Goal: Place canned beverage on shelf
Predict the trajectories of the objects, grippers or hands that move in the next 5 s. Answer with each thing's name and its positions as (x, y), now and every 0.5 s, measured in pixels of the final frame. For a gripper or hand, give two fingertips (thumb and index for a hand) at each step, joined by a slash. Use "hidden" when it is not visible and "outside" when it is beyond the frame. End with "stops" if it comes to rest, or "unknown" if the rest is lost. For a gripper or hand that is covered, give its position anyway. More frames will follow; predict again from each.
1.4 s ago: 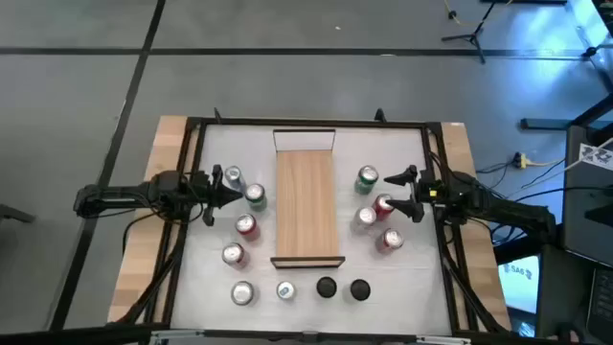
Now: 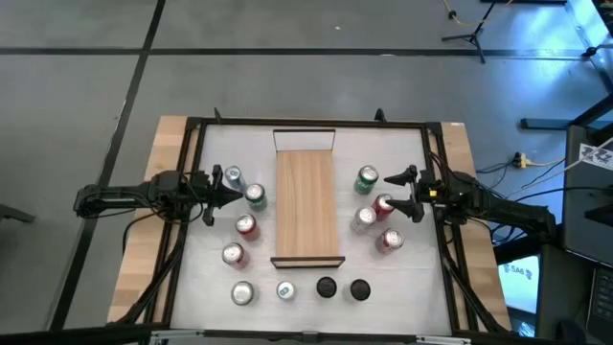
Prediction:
robot's right gripper: (386, 201)/(384, 181) (386, 201)/(384, 181) (386, 202)/(384, 181) (385, 196)/(385, 176) (394, 181)/(394, 162) (378, 174)/(386, 152) (368, 180)/(375, 157) (365, 186)/(369, 165) stops

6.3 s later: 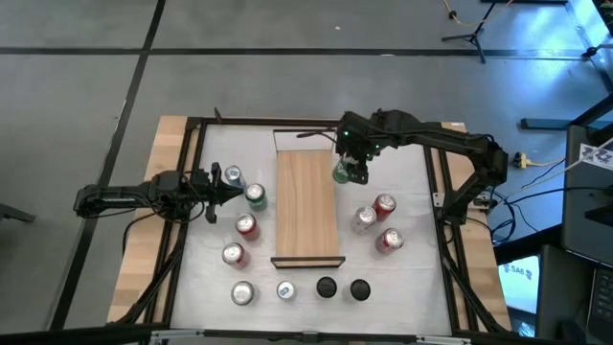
green soda can: (344, 170) (329, 160) (326, 155) (323, 154) (320, 153) stops
human hand: outside outside outside outside outside outside (363, 9)/(357, 12) (462, 44)/(456, 50) outside outside outside
robot's left gripper: (244, 192)/(244, 192) (244, 192)/(244, 192) (244, 192)/(244, 192) (244, 192)/(244, 192) (244, 192)/(244, 192) (244, 192)/(244, 192) (244, 192)/(244, 192) (244, 192)/(244, 192) (244, 192)/(244, 192) (242, 188)/(242, 188) (235, 170)/(234, 178)
robot's right gripper: (347, 169)/(349, 154) (330, 159)/(330, 142) (330, 155)/(331, 140) (323, 156)/(324, 141) (320, 154)/(320, 139) (318, 152)/(318, 137) (317, 153)/(318, 138) (317, 157)/(318, 135) (319, 155)/(320, 132) (329, 154)/(330, 130) (351, 168)/(352, 140)

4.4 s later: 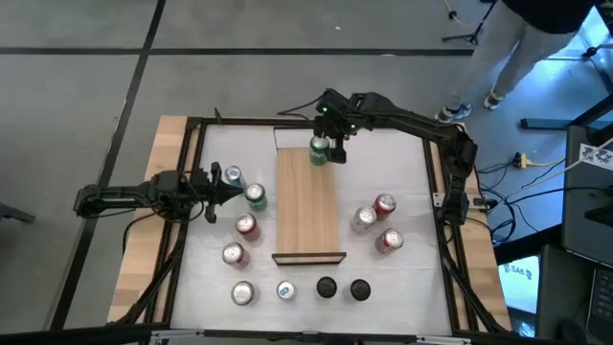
robot's left gripper: (243, 191)/(243, 191) (235, 174)/(234, 178) (247, 161)/(246, 175) (286, 162)/(287, 178) (275, 169)/(278, 185) (260, 182)/(266, 196) (258, 184)/(264, 198) (254, 183)/(260, 197) (254, 185)/(260, 199) (259, 181)/(265, 195) (253, 180)/(260, 194)
robot's right gripper: (326, 153)/(327, 130) (345, 165)/(345, 139) (374, 171)/(379, 141) (384, 190)/(391, 162) (376, 206)/(382, 180) stops

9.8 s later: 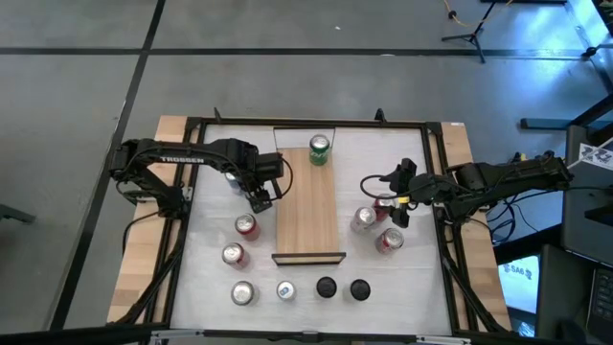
green soda can: (256, 197) (256, 197) (256, 197) (256, 197) (257, 197) (262, 192) (266, 186) (275, 174) (287, 157) (288, 154) (292, 152)
robot's left gripper: (257, 185)/(263, 199) (257, 184)/(264, 198) (258, 180)/(267, 199) (254, 179)/(263, 200) (251, 183)/(260, 204) (253, 187)/(259, 201) (261, 179)/(264, 195) (276, 155)/(278, 172) (282, 142)/(283, 158) (284, 139)/(284, 155) (287, 139)/(287, 154)

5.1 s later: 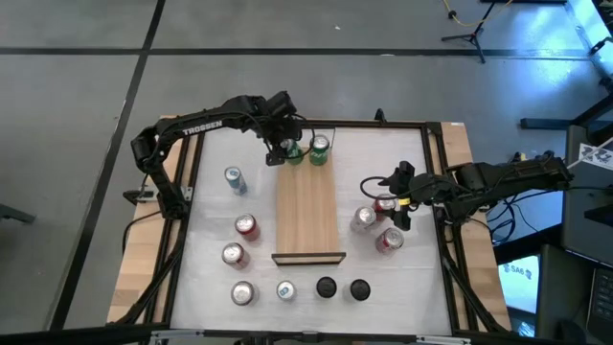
robot's left gripper: (287, 139)/(288, 154) (286, 141)/(286, 156) (286, 140)/(286, 157) (291, 135)/(292, 153) (292, 135)/(293, 153) (290, 134)/(291, 153) (295, 133)/(298, 151) (309, 120)/(312, 140) (294, 126)/(299, 147) (277, 149)/(282, 173) (279, 176)/(287, 198)
robot's right gripper: (375, 211)/(379, 185) (375, 211)/(379, 185) (375, 211)/(378, 185) (375, 211)/(378, 185) (375, 211)/(378, 186) (375, 211)/(378, 186) (375, 211)/(378, 186) (375, 211)/(378, 185) (373, 217)/(375, 191) (373, 227)/(366, 198) (373, 233)/(362, 207)

